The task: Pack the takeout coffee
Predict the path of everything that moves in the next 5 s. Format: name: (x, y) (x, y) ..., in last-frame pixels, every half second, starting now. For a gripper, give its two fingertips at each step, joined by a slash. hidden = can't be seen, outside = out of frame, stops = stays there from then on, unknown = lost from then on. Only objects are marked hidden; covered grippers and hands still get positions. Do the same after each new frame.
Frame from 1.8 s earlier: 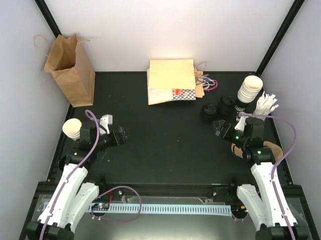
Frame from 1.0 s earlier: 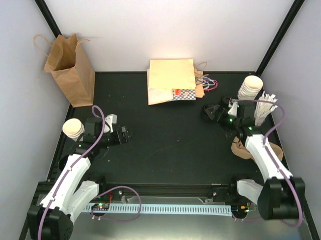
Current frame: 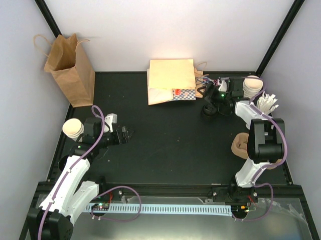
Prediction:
robot's right gripper: (198, 90)/(205, 98) (195, 91)/(201, 99) (189, 83)/(194, 92) (189, 81)/(194, 89) (189, 83)/(194, 92) (196, 89)/(203, 96) (205, 88)/(214, 94) (202, 78)/(210, 83) (190, 80)/(197, 83) (190, 79)/(197, 82) (189, 79)/(191, 81)

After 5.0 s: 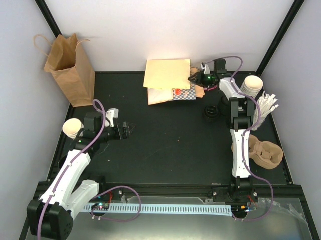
cream paper bag with handles: (168, 74) (166, 74) (166, 74) (164, 74) (162, 75) (175, 73) (187, 72) (185, 77) (192, 72) (199, 76) (177, 99)
robot's left gripper: (123, 128)/(136, 126) (123, 126)/(136, 125) (122, 126)/(136, 125) (122, 126)/(136, 125) (123, 126)/(136, 125) (122, 126)/(135, 126) (119, 126)/(133, 128) (121, 124)/(134, 125) (131, 127)/(144, 128) (145, 123)/(157, 127) (137, 119)/(151, 123)
robot's right gripper: (189, 79)/(191, 81) (188, 76)/(191, 79) (187, 78)/(190, 80) (184, 77)/(186, 79) (183, 80)/(183, 80) (188, 66)/(188, 66) (189, 79)/(189, 79) (193, 74)/(193, 74) (202, 67)/(202, 67) (199, 66)/(199, 66) (185, 84)/(185, 84)

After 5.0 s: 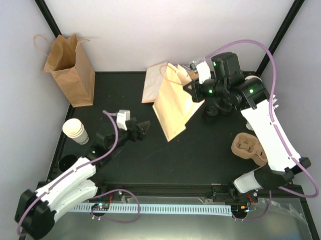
cream paper bag with handles: (176, 101) (173, 121) (170, 141) (161, 144) (153, 147) (144, 150) (140, 151) (138, 152) (137, 153) (137, 153) (139, 148)
robot's left gripper: (136, 119)/(150, 123) (123, 126)/(139, 129) (138, 127)/(150, 131) (153, 126)/(162, 123) (156, 121)/(157, 120) (141, 118)/(141, 118) (134, 121)/(134, 121) (133, 121)/(133, 121) (132, 122)/(132, 122) (131, 122)/(131, 122) (134, 114)/(135, 114)
robot's right gripper: (184, 88)/(184, 88) (186, 125)/(186, 125) (182, 129)/(182, 129) (178, 132)/(178, 132) (174, 133)/(174, 133) (168, 136)/(179, 128) (166, 126)/(180, 120) (161, 124)/(175, 120) (157, 120)/(171, 116) (157, 113)/(170, 108) (157, 110)/(170, 105)

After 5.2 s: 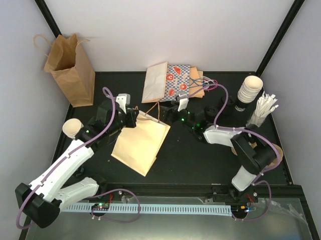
cream paper bag with handles: (141, 143) (147, 142) (150, 145) (151, 148) (152, 148) (154, 149) (153, 149) (154, 149) (157, 147) (164, 133) (160, 140)
robot's left gripper: (137, 112)/(138, 112) (139, 115)/(139, 115) (142, 125)/(142, 125) (144, 129)/(144, 129) (144, 131)/(144, 131) (144, 133)/(144, 133) (144, 133)/(144, 133) (144, 133)/(144, 133) (143, 131)/(143, 131) (128, 127)/(128, 127) (130, 127)/(131, 127)
robot's right gripper: (158, 107)/(171, 102) (165, 114)/(179, 109) (170, 120)/(184, 116) (174, 128)/(188, 123) (176, 124)/(192, 119) (177, 122)/(191, 119) (172, 125)/(183, 122) (167, 134)/(177, 130) (186, 131)/(187, 131) (204, 118)/(206, 118) (196, 129)/(199, 128)

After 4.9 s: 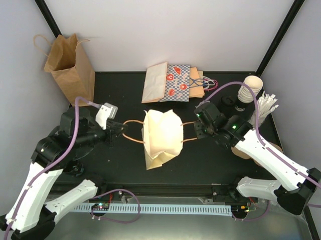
cream paper bag with handles: (162, 139) (150, 150) (153, 150) (153, 145) (152, 140) (152, 138) (155, 144) (160, 145) stops
robot's left gripper: (127, 126)/(127, 126) (147, 128)/(147, 128) (150, 128)/(150, 128) (150, 127)/(150, 127) (151, 125)/(151, 125) (153, 125)/(153, 125) stops
robot's right gripper: (199, 125)/(202, 125) (184, 137)/(192, 134) (179, 122)/(185, 119) (166, 138)/(166, 138) (164, 145)/(164, 145) (155, 144)/(155, 144) (161, 132)/(161, 132) (172, 124)/(172, 124) (173, 117)/(173, 116) (165, 127)/(165, 127) (165, 131)/(165, 131)

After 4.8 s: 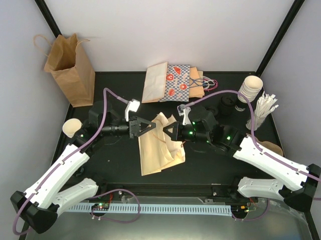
cream paper bag with handles: (160, 145) (159, 143) (158, 141) (161, 141) (163, 139) (171, 133) (177, 130) (183, 128) (184, 126) (184, 124) (184, 123)
robot's left gripper: (155, 125)/(155, 125) (155, 124)/(155, 124) (156, 122)/(156, 122) (156, 121)/(156, 121) (153, 118)/(153, 118) (151, 118)/(151, 118) (150, 119)/(150, 119) stops
robot's right gripper: (164, 129)/(164, 129) (166, 136)/(166, 136) (164, 140)/(164, 140) (160, 143)/(160, 143) (168, 145)/(168, 145) (178, 140)/(178, 140) (185, 135)/(185, 135) (190, 133)/(190, 133) (194, 130)/(194, 130) (196, 127)/(196, 127) (200, 122)/(200, 122)

